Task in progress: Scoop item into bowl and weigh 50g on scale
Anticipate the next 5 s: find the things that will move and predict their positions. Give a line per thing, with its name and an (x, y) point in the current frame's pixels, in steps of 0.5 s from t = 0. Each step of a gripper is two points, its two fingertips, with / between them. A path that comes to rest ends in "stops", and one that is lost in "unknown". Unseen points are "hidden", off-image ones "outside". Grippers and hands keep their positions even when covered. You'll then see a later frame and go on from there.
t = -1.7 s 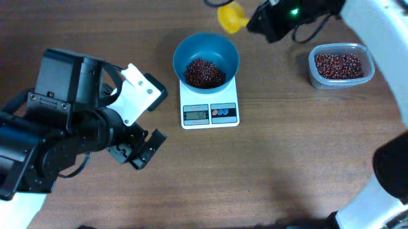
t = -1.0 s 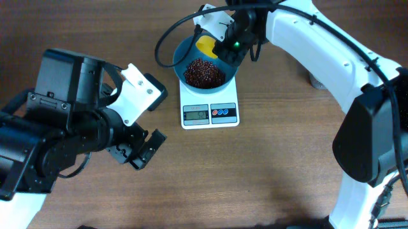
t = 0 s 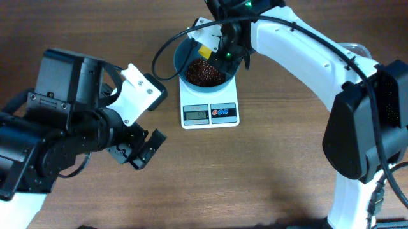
yellow measuring scoop: (212, 54) (215, 55) (219, 55) (214, 67) (204, 79) (252, 58) (300, 36) (338, 33) (361, 43) (376, 13) (386, 114)
right gripper: (209, 59)/(213, 53) (213, 59)/(217, 53) (217, 59)/(221, 53) (215, 65)/(218, 60) (210, 83)/(210, 76) (259, 64)/(260, 57) (307, 45)/(309, 39) (344, 41)/(347, 35) (361, 48)/(364, 41) (368, 15)/(369, 9) (378, 142)/(391, 144)

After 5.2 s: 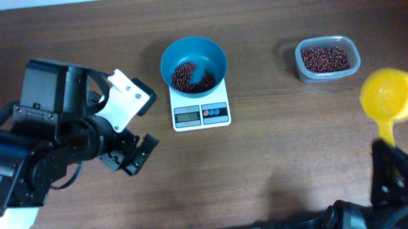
yellow measuring scoop: (386, 114) (309, 93) (309, 122) (335, 132) (316, 135) (314, 120) (310, 115) (309, 110) stops
right gripper: (378, 142)/(391, 144) (307, 113)/(317, 112) (306, 134)/(314, 134) (313, 146)/(317, 125) (300, 148)/(298, 134) (300, 125)/(296, 114) (287, 127)/(294, 108) (273, 114)/(291, 92) (286, 94)/(293, 84) (303, 125)/(347, 113) (289, 114)/(335, 93)

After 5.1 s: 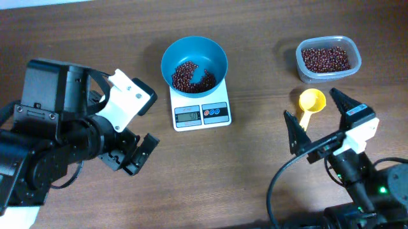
left gripper: (154, 96)/(155, 138) (154, 96)/(155, 138) (154, 96)/(155, 138) (154, 96)/(155, 138) (154, 96)/(155, 138) (154, 97)/(154, 139) (83, 125)/(122, 139) (64, 142)/(117, 144) (67, 138)/(119, 140) (78, 128)/(125, 128) (72, 128)/(120, 128)
right gripper: (286, 111)/(332, 89) (278, 114)/(320, 98) (282, 113)/(325, 97) stops

